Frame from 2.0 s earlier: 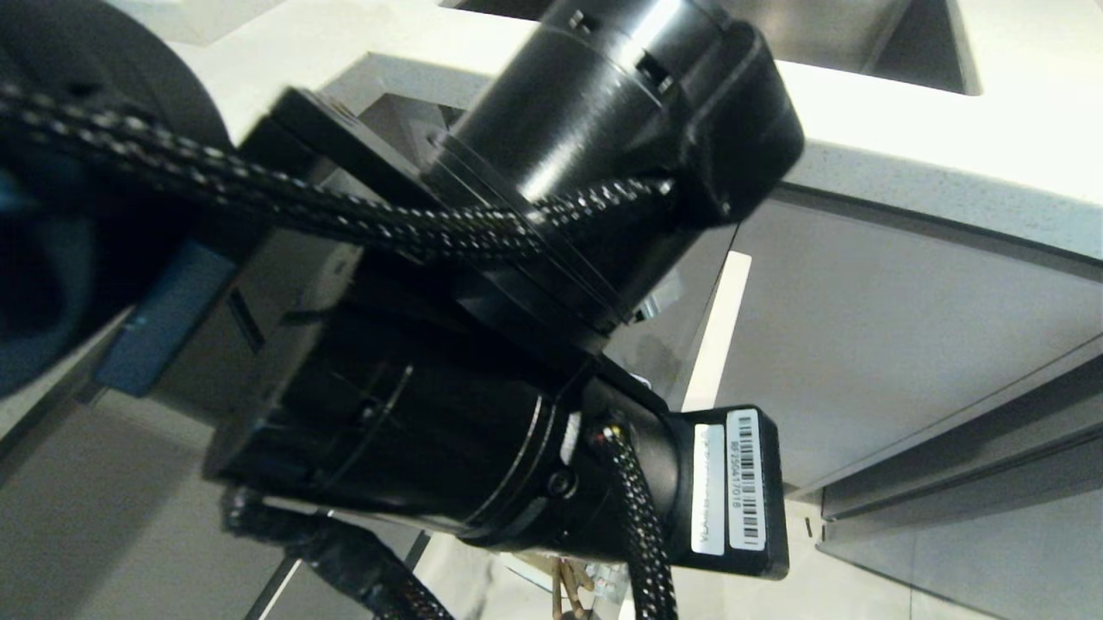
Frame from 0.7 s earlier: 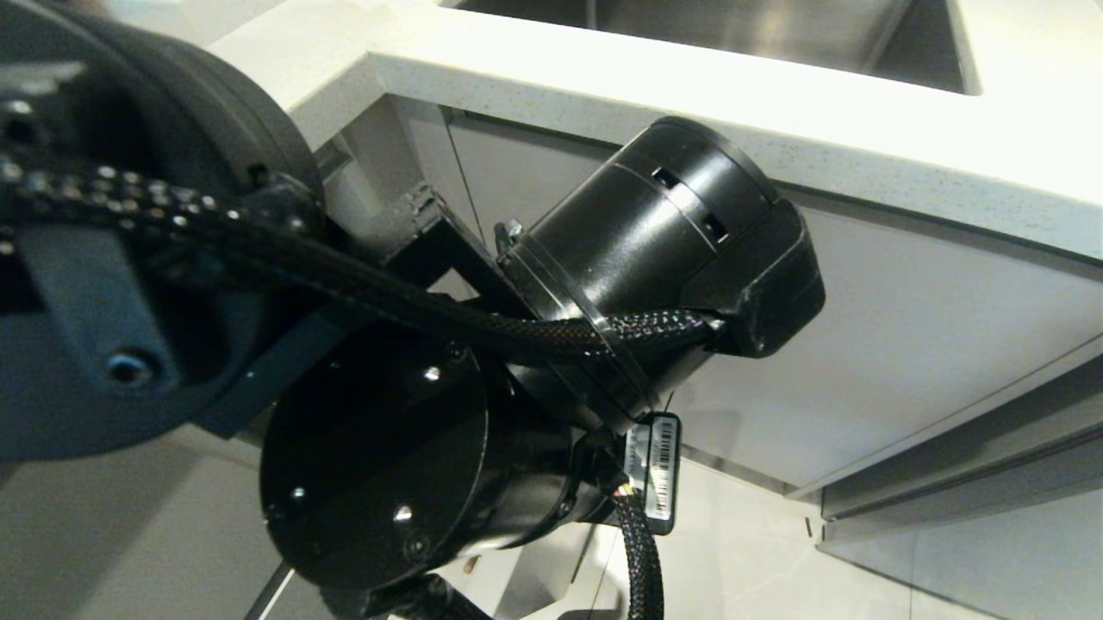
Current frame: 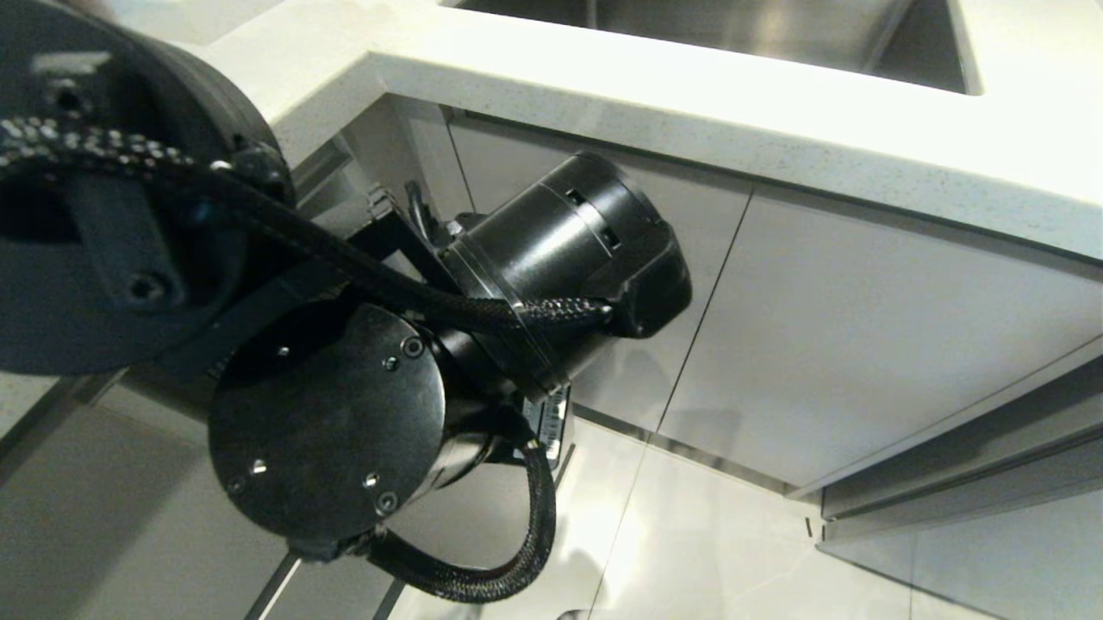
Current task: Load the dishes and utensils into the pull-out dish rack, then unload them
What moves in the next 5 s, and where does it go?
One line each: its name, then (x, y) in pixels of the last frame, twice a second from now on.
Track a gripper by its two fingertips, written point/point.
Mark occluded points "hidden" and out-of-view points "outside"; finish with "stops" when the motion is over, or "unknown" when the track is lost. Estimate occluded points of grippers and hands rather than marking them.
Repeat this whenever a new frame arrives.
pull-out dish rack drawer with grey front: (431, 401) (391, 386) (352, 369) (322, 357) stops
robot's left gripper: (493, 406)/(495, 407) (402, 356)/(404, 357) (298, 337)/(300, 338) (255, 327)/(257, 328) (249, 323)/(252, 323) (209, 257)/(212, 257) (4, 57)/(6, 56) outside outside outside outside

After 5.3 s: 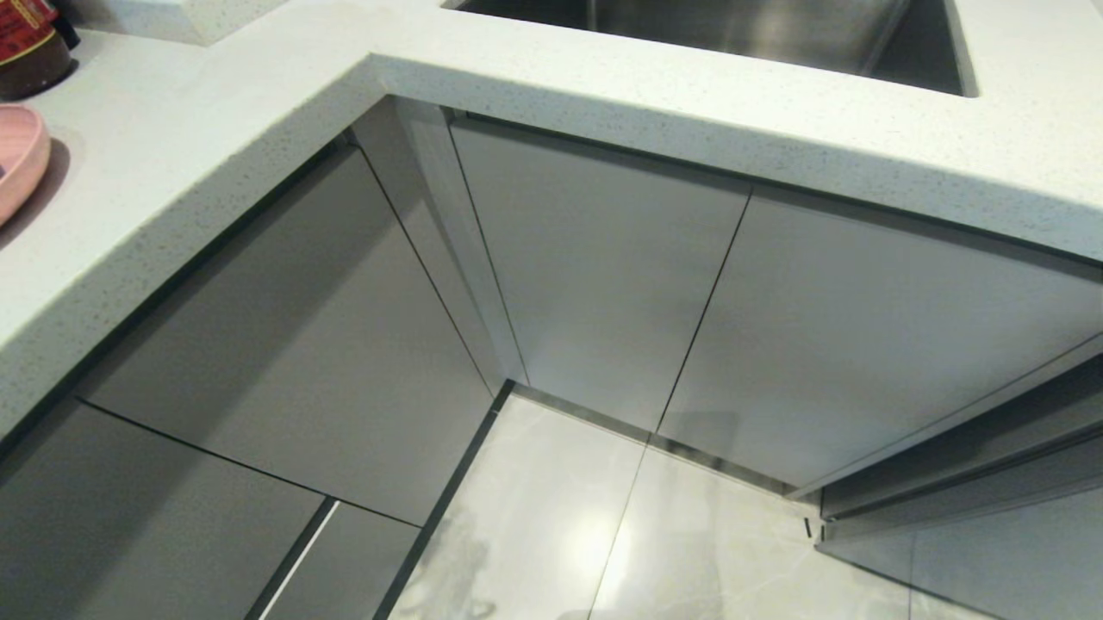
pull-out dish rack drawer with grey front: (315, 353) (316, 354) (327, 358) (358, 370) (383, 388) (401, 412) (414, 437) (425, 463) (431, 477) stops

